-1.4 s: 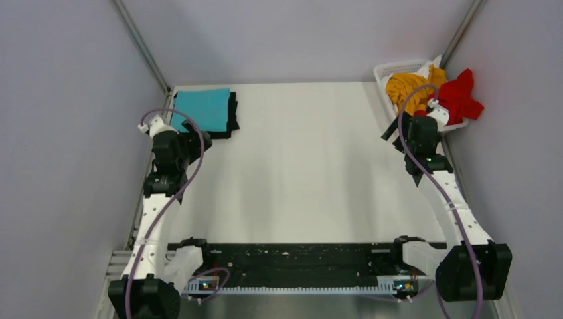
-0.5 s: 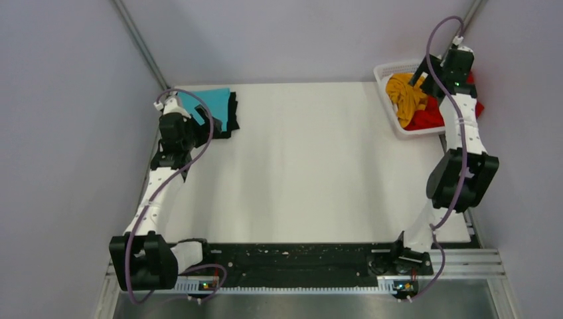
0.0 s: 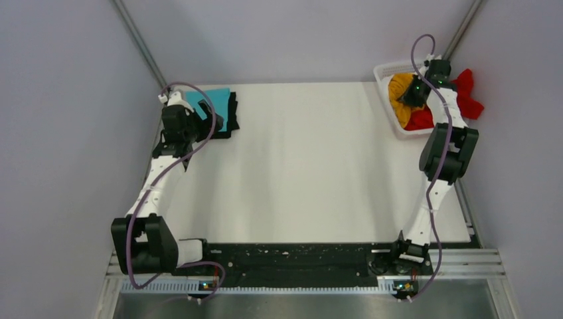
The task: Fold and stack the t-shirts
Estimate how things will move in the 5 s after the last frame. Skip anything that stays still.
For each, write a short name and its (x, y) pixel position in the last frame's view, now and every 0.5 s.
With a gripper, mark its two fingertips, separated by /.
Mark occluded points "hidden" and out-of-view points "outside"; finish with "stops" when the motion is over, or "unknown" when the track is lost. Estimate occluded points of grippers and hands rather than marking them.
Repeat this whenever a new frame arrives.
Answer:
orange t-shirt: (411, 95) (366, 112) (322, 129) (300, 153) (304, 160) (309, 168) (312, 171) (314, 170) (311, 161) (332, 116) (341, 87)
robot's left gripper: (201, 129)/(221, 118) (204, 126)/(223, 116) (199, 134)/(219, 122) (195, 152)/(214, 138) (236, 180)/(255, 168) (252, 184)/(264, 177) (262, 172)/(262, 172) (260, 162)/(260, 162) (254, 149)/(254, 149) (221, 67)/(221, 67) (181, 56)/(181, 56)
robot's right gripper: (398, 102)/(398, 102) (405, 28)/(405, 28) (312, 35)/(312, 35) (347, 121)/(359, 123) (359, 143)/(385, 148) (338, 144)/(363, 143) (334, 129)/(356, 130) (352, 124)/(361, 124) (366, 118)/(366, 118) (396, 39)/(396, 39) (437, 25)/(438, 25)

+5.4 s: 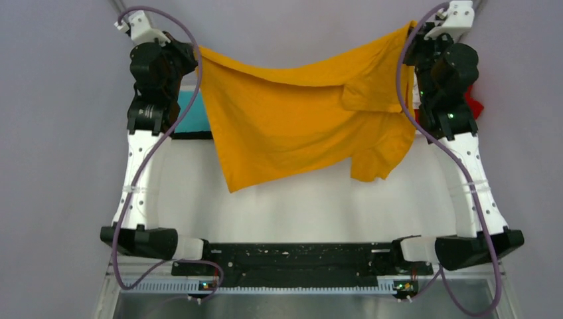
orange t-shirt: (308, 111) (306, 64) (307, 93) (309, 124) (310, 151) (310, 153) (307, 157) stops
robot's left gripper: (189, 44)/(189, 44) (184, 41)/(184, 41) (212, 150)/(212, 150) (208, 160)/(228, 147) (244, 163)/(263, 153) (237, 173)/(256, 163) (220, 184)/(240, 171) (198, 197)/(213, 178) (228, 161)/(245, 146) (230, 170)/(247, 156) (231, 176)/(248, 161)
robot's right gripper: (413, 28)/(414, 28) (402, 20)/(403, 20) (384, 138)/(391, 139) (374, 151)/(401, 157) (332, 181)/(356, 181) (339, 217)/(364, 220) (338, 175)/(362, 180) (340, 171)/(364, 176) (353, 181)/(376, 190) (353, 149)/(377, 156) (356, 138)/(378, 143)

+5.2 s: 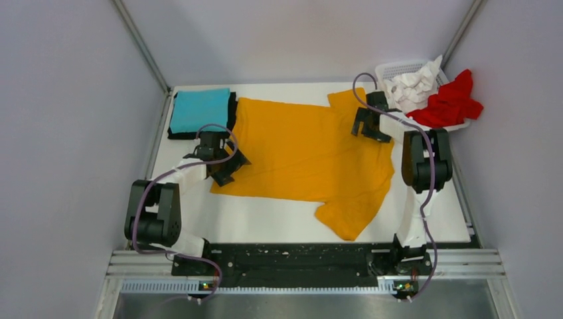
robot's left gripper: (234, 179)/(250, 164) (235, 195)/(252, 178) (205, 208)/(221, 190) (215, 209)/(221, 202) (216, 204)/(221, 199) (220, 197)/(220, 197) (220, 200)/(220, 200) (221, 201)/(221, 201) (225, 216)/(225, 216) (227, 213)/(227, 213) (224, 184)/(224, 184)
robot's right gripper: (358, 135)/(380, 141) (356, 128)/(378, 130) (329, 134)/(354, 133) (339, 151)/(365, 152) (344, 153)/(370, 154) (346, 170)/(372, 170) (350, 234)/(370, 231) (357, 235)/(362, 235) (367, 232)/(369, 232) (371, 223)/(373, 223) (366, 180)/(368, 180)

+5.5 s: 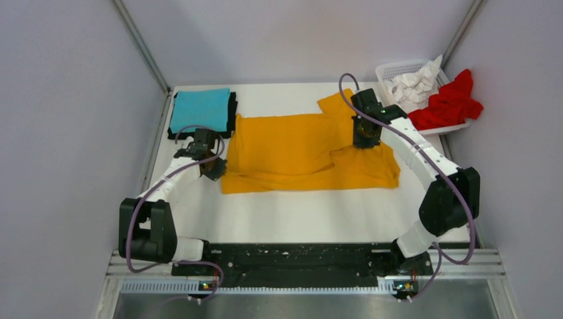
orange t-shirt: (313, 149) (314, 148) (314, 147) (315, 150) (317, 157) (319, 163) (318, 183) (316, 187) stops
robot's left gripper: (223, 172)/(223, 172) (225, 169)/(225, 169) (226, 167)/(226, 167) (216, 166)/(232, 149) (234, 172)/(251, 156) (236, 177)/(252, 161) (231, 211)/(246, 192) (229, 217)/(243, 197) (217, 181)/(235, 163) (216, 151)/(231, 140) (220, 161)/(228, 155)
robot's right gripper: (360, 147)/(361, 147) (367, 144)/(368, 144) (367, 139)/(369, 139) (345, 129)/(369, 129) (342, 152)/(366, 155) (352, 171)/(375, 180) (360, 203)/(384, 215) (360, 208)/(384, 222) (362, 162)/(386, 172) (346, 117)/(370, 123) (338, 106)/(361, 109)

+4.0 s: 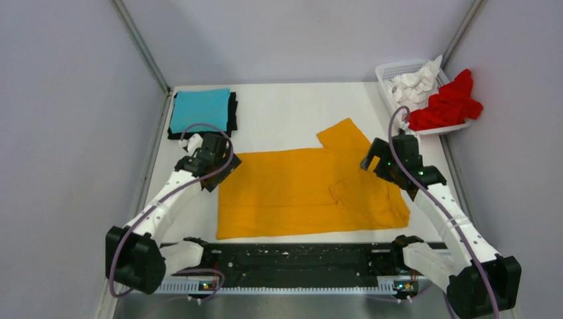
robot's left gripper: (217, 182)/(235, 164) (216, 151)/(231, 139) (220, 161)/(228, 155) (219, 161)/(227, 155) (216, 158)/(224, 152) (220, 158)/(225, 153) (222, 157)/(222, 157) (222, 157)/(222, 157) (223, 157)/(223, 157) (224, 160)/(224, 160) (224, 169)/(224, 169)
robot's right gripper: (362, 163)/(386, 174) (346, 118)/(370, 124) (338, 106)/(361, 109) (332, 111)/(353, 111) (328, 114)/(350, 112) (330, 116)/(351, 114) (330, 123)/(351, 121) (334, 123)/(348, 123) (343, 123)/(343, 123) (352, 127)/(353, 127) (357, 143)/(358, 143)

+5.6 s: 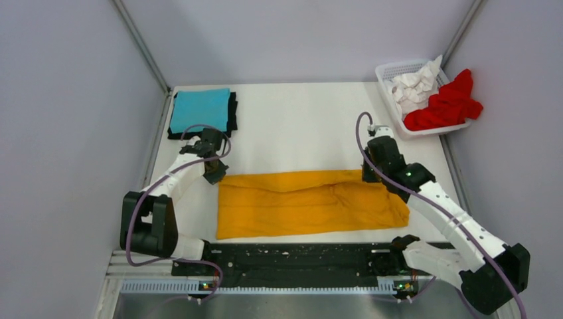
orange t-shirt: (312, 204) (312, 205) (312, 205) (312, 205) (312, 204) (312, 204) (312, 204) (311, 201) (303, 185) (300, 170) (305, 162)
robot's left gripper: (220, 179)/(220, 179) (221, 184)/(221, 184) (221, 194)/(221, 194) (204, 203)/(222, 185) (237, 188)/(256, 174) (235, 194)/(255, 181) (231, 194)/(252, 181) (233, 195)/(253, 182) (240, 199)/(260, 185) (268, 207)/(289, 195) (304, 207)/(326, 196)
robot's right gripper: (365, 170)/(365, 170) (367, 183)/(368, 183) (369, 190)/(370, 190) (353, 207)/(375, 208) (337, 192)/(362, 193) (330, 206)/(353, 206) (327, 222)/(346, 220) (344, 202)/(368, 209) (339, 162)/(361, 170) (317, 121)/(336, 128) (289, 106)/(305, 111)

